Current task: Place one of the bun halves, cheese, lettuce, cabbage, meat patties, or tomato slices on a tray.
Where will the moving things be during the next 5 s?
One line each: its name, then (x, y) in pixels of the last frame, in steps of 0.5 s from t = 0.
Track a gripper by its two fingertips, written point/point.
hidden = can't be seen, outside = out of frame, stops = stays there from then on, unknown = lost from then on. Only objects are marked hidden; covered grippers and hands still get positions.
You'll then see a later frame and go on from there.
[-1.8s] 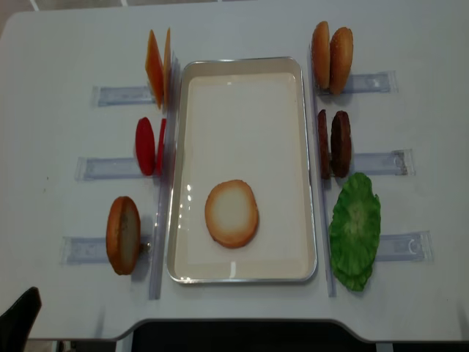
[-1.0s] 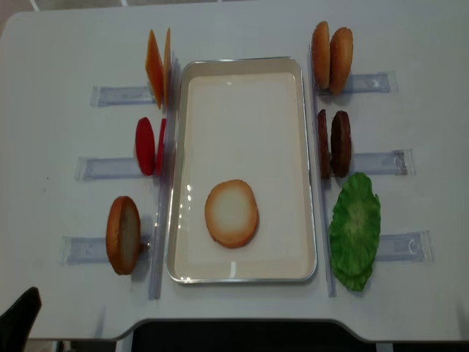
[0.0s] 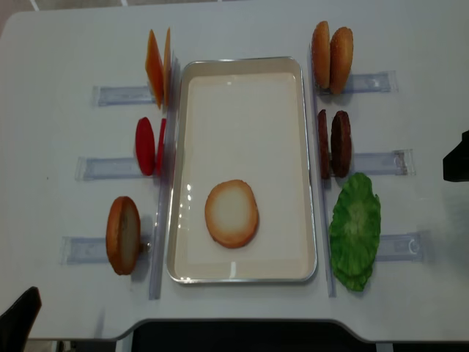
round green lettuce leaf: (356, 224) (356, 224) (356, 224) (356, 224) (356, 224) (356, 224) (354, 224) (356, 218) (346, 204) (288, 186) (236, 187)
right gripper: outside (420, 174)/(462, 179) (391, 186)/(437, 188) (362, 198)/(411, 198) (340, 208)/(391, 207) (334, 214)/(385, 213) (346, 215)/(361, 215) (358, 207)/(365, 206) (354, 192)/(361, 191) (295, 175)/(302, 175) (241, 176)/(248, 176)

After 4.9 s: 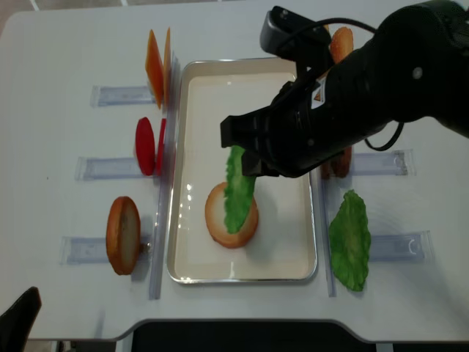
round green lettuce leaf: (240, 185) (226, 193) (213, 200) (210, 205) (218, 207) (223, 207) (226, 207) (234, 208) (238, 206) stops
right gripper: (244, 175)/(251, 175) (230, 183)/(237, 182) (216, 191)/(223, 190) (214, 194)/(220, 194) (227, 192)/(233, 192) (233, 192)/(240, 191) (238, 193)/(245, 191) (237, 192)/(285, 188) (261, 179)/(309, 172) (305, 130)/(354, 125) (349, 80)/(400, 79)

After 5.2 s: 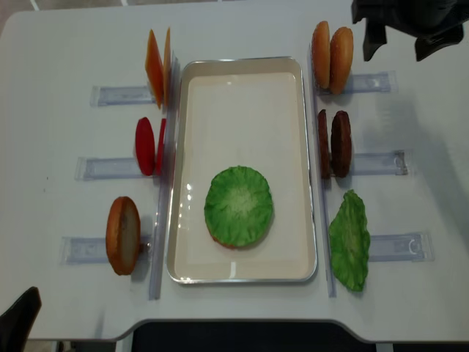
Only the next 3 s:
right gripper: (366, 60)/(418, 60) (439, 44)/(467, 46) outside outside outside outside outside

